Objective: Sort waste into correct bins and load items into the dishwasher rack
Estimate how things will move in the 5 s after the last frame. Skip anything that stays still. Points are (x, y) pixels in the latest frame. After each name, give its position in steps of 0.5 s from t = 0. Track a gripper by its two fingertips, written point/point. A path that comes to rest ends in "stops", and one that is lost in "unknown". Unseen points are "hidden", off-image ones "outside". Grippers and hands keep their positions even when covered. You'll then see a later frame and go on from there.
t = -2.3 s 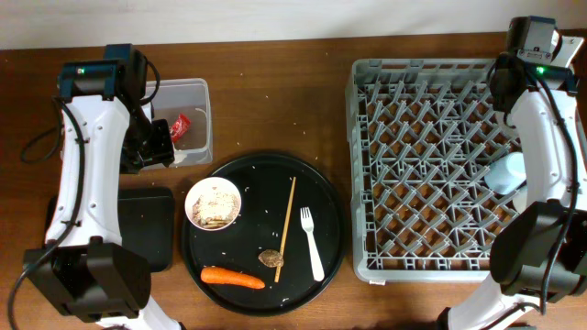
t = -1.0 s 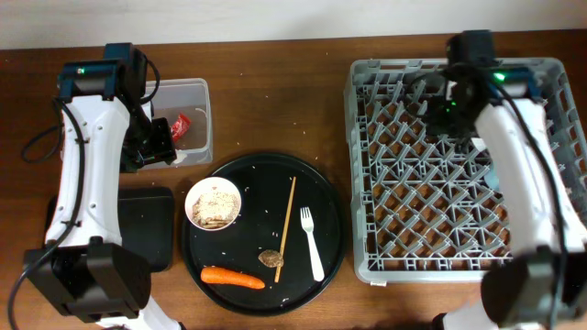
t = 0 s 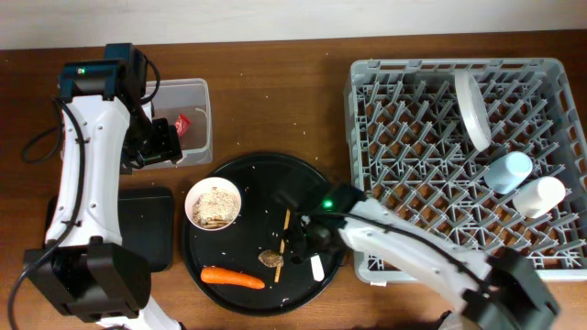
white plastic fork: (312, 243) (312, 243) (313, 242) (333, 227) (372, 201) (374, 209) (375, 226) stops
wooden chopstick: (285, 229) (285, 229) (285, 229) (285, 229) (285, 229) (285, 229) (285, 229) (285, 229) (291, 229) (327, 203) (366, 200)
robot's right gripper: (296, 253)/(330, 241) (297, 248)/(322, 240) (308, 243)/(312, 242) (322, 206)/(324, 205) (375, 198)/(376, 198) (369, 198)/(386, 198) (329, 177)/(351, 177) (281, 228)/(300, 226) (291, 230)/(291, 230) (331, 194)/(332, 194) (382, 192)/(383, 192)

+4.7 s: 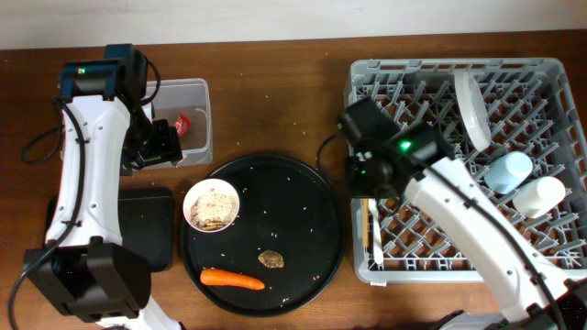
wooden chopstick: (365, 193) (367, 204) stops
pale pink bowl: (211, 205) (211, 205) (211, 205) (211, 205) (211, 205) (214, 206) (212, 212) (209, 219) (193, 210) (173, 197) (161, 192)
rice and food scraps: (213, 209) (213, 209) (213, 209) (213, 209) (213, 209) (215, 210) (213, 215) (210, 222) (193, 214) (172, 202) (161, 205)
orange carrot: (232, 279) (232, 279) (232, 279) (232, 279) (232, 279) (232, 279) (237, 282) (244, 285) stops
robot's left gripper: (135, 172)/(174, 163) (135, 172)/(174, 163) (135, 172)/(175, 163) (180, 191)/(217, 187) (233, 205)/(264, 204) (240, 207)/(256, 206) (243, 215)/(243, 215) (236, 224)/(236, 224) (206, 208)/(206, 208) (190, 188)/(190, 188) (178, 195)/(178, 195)
robot's right gripper: (367, 185)/(368, 185) (375, 195)/(382, 195) (370, 196)/(389, 195) (394, 174)/(434, 178) (394, 176)/(433, 180) (395, 178)/(432, 181) (397, 179)/(431, 182) (397, 180)/(431, 183) (397, 181)/(431, 184) stops

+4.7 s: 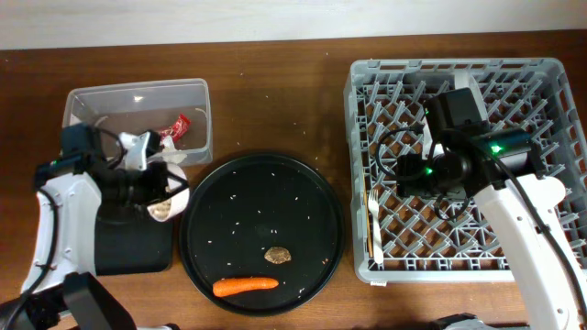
pale pink bowl: (165, 192) (159, 193) (153, 194) (140, 195) (132, 190) (129, 191) (127, 191) (137, 185) (192, 172) (250, 193) (266, 211)
rice and food scraps: (164, 197) (158, 211) (152, 225) (148, 235) (143, 232) (143, 231) stops
robot's left gripper: (186, 184)/(186, 184) (174, 197)/(174, 197) (173, 193)/(173, 193) (150, 190)/(150, 190) (141, 185)/(141, 185) (139, 186)/(139, 186) (135, 187)/(135, 187) (132, 182)/(132, 182) (216, 170)/(216, 170) (272, 204)/(274, 205) (269, 210)/(278, 214)

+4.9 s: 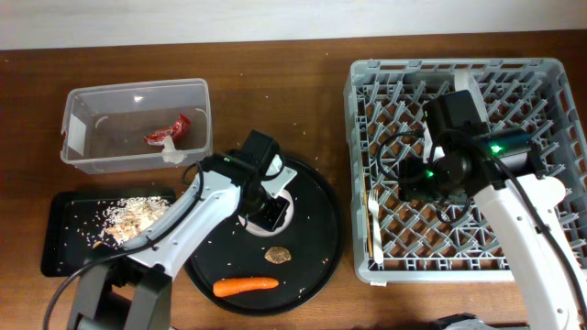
pale pink bowl: (266, 211) (266, 211) (265, 212) (265, 212) (280, 214) hidden hidden (443, 123) (439, 126) (442, 129) (444, 130)
robot's left gripper: (273, 218)/(282, 222) (186, 195)/(206, 193) (149, 201)/(175, 191) stops
robot's right gripper: (401, 189)/(434, 191) (353, 188)/(386, 183) (285, 214)/(310, 205) (287, 214)/(298, 212) (304, 211)/(305, 210) (448, 124)/(448, 124) (455, 130)/(455, 130) (460, 128)/(460, 128) (448, 133)/(448, 133) (441, 149)/(448, 148) (440, 157)/(443, 157)

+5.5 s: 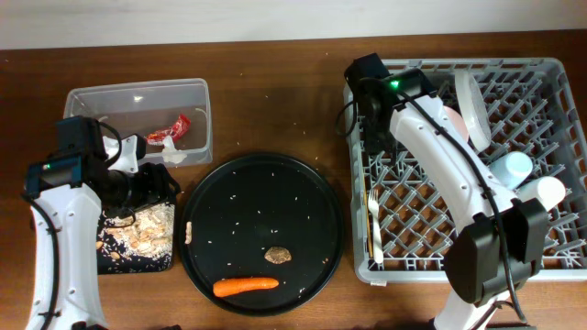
pale pink bowl: (444, 130) (437, 136) (428, 139) (387, 107) (383, 121) (397, 124) (413, 124) (419, 130) (416, 140) (414, 151) (413, 155)
robot's left gripper: (152, 199)/(178, 188) (152, 199)/(178, 188) (152, 199)/(178, 188) (152, 199)/(178, 188) (152, 199)/(178, 188) (152, 200)/(178, 188) (151, 200)/(179, 188) (151, 200)/(179, 188) (151, 201)/(179, 189) (154, 201)/(185, 188) (211, 257)/(254, 236)
robot's right gripper: (383, 146)/(411, 142) (395, 142)/(423, 140) (408, 146)/(408, 146) (376, 109)/(376, 109) (391, 117)/(390, 116) (387, 136)/(387, 136) (398, 141)/(400, 141) (417, 155)/(420, 156) (412, 180)/(417, 184) (391, 200)/(424, 190) (383, 204)/(426, 198)

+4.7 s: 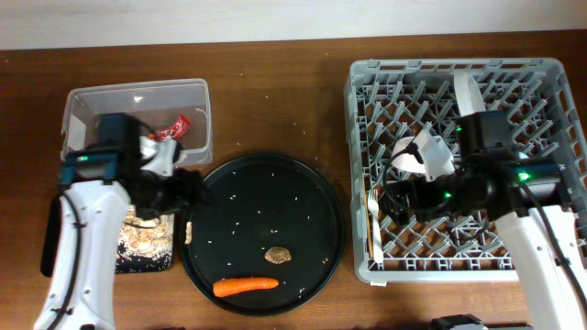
orange carrot: (245, 286) (245, 286) (245, 283) (244, 269) (229, 248) (166, 230) (100, 248) (90, 255) (92, 262) (93, 269) (92, 269)
robot's left gripper: (176, 206)/(210, 197) (228, 286)/(267, 257) (234, 295)/(263, 260) (232, 277)/(244, 262) (227, 243)/(236, 237) (153, 229)/(160, 219) (77, 262)/(78, 251) (76, 260)/(77, 249) (84, 278)/(90, 241) (112, 209)/(134, 174) (251, 239)/(291, 228)

